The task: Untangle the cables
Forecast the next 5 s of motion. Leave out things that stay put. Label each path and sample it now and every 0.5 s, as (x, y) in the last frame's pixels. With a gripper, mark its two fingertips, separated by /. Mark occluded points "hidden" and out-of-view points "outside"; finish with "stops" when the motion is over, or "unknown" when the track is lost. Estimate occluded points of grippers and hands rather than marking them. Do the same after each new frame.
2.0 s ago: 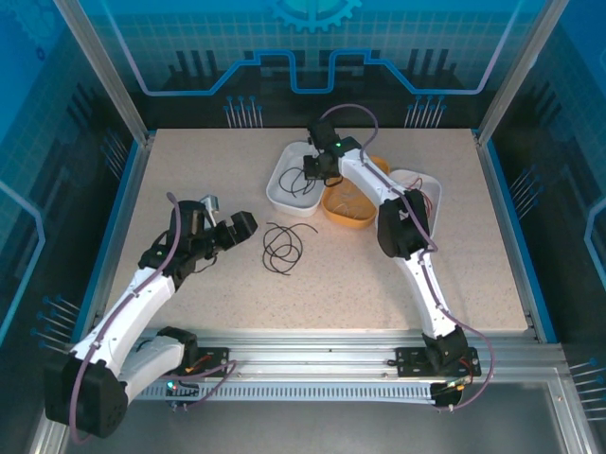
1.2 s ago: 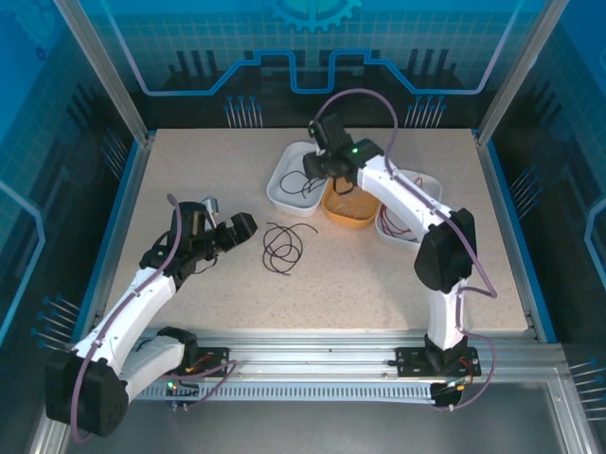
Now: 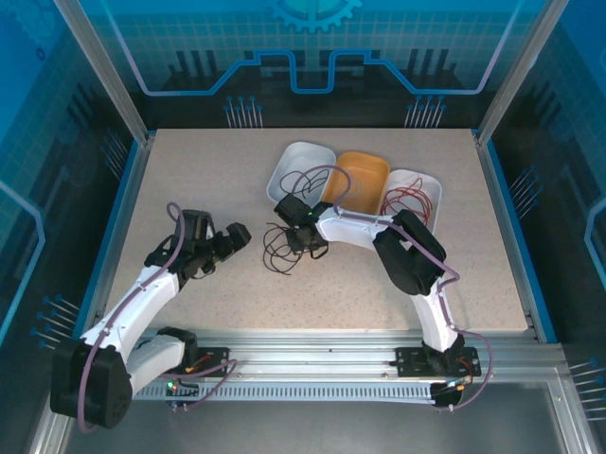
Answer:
black cable: (282, 251) (281, 247) (275, 236) (279, 239) (281, 242) (278, 243) (278, 218) (281, 174) (289, 179) (298, 184) (300, 185)
black cable: (286, 245) (285, 240) (281, 221) (286, 224) (293, 225) (304, 222) (320, 218) (340, 213) (337, 214) (335, 215) (324, 213)
robot's left gripper: (221, 255)/(245, 237) (226, 256)/(250, 238) (238, 251)/(258, 239) (254, 264)/(268, 258) (263, 263)/(273, 261) (264, 266)/(264, 266) (237, 230)/(237, 230) (259, 184)/(259, 184) (280, 179)/(280, 179) (274, 182)/(287, 180) (246, 173)/(279, 166)
robot's right gripper: (302, 246)/(306, 245) (303, 237)/(303, 237) (302, 218)/(302, 218) (308, 217)/(308, 217) (315, 226)/(315, 226) (321, 225)/(321, 225) (352, 218)/(352, 218) (365, 217)/(365, 217) (363, 217)/(363, 217) (359, 218)/(359, 218) (348, 211)/(348, 211)

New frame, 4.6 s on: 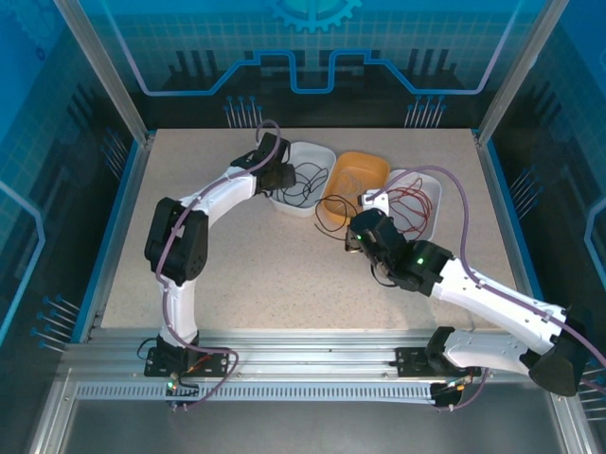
black cable: (334, 216) (321, 212) (309, 209) (298, 197) (296, 175) (299, 177) (302, 179) stops
robot's left gripper: (273, 179)/(288, 177) (238, 179)/(270, 171) (202, 219)/(236, 208) (184, 240)/(218, 228) (187, 248)/(219, 235) (189, 249)/(221, 236) (190, 250)/(221, 236) (191, 252)/(222, 238) (191, 252)/(222, 238) (191, 251)/(222, 237) (191, 243)/(223, 233)
robot's right gripper: (358, 218)/(358, 218) (346, 209)/(346, 209) (333, 210)/(333, 210) (319, 202)/(319, 202) (316, 172)/(316, 172) (321, 163)/(321, 163) (321, 172)/(321, 172) (318, 178)/(318, 178) (304, 172)/(316, 169) (310, 159)/(332, 152) (363, 204)/(398, 199)

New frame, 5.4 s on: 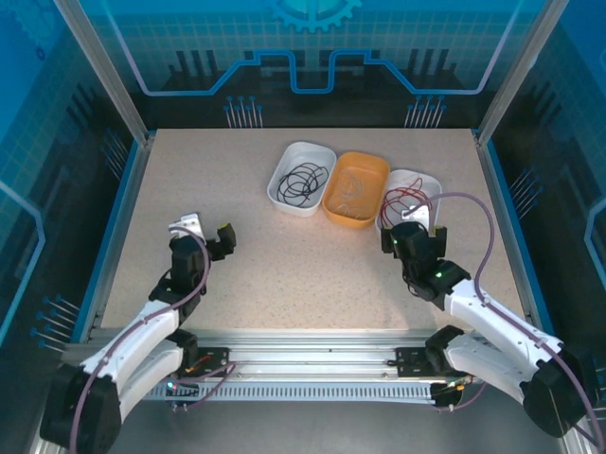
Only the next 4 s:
robot's left gripper: (190, 233)/(223, 226) (183, 220)/(215, 213) (191, 221)/(221, 217) (205, 210)/(233, 212) stops
robot's right gripper: (394, 228)/(432, 229) (410, 227)/(447, 229) (414, 226)/(451, 228) (409, 220)/(444, 221) (401, 216)/(434, 215) (392, 214)/(425, 211) (392, 210)/(424, 205) (398, 210)/(430, 208) (398, 209)/(430, 208)

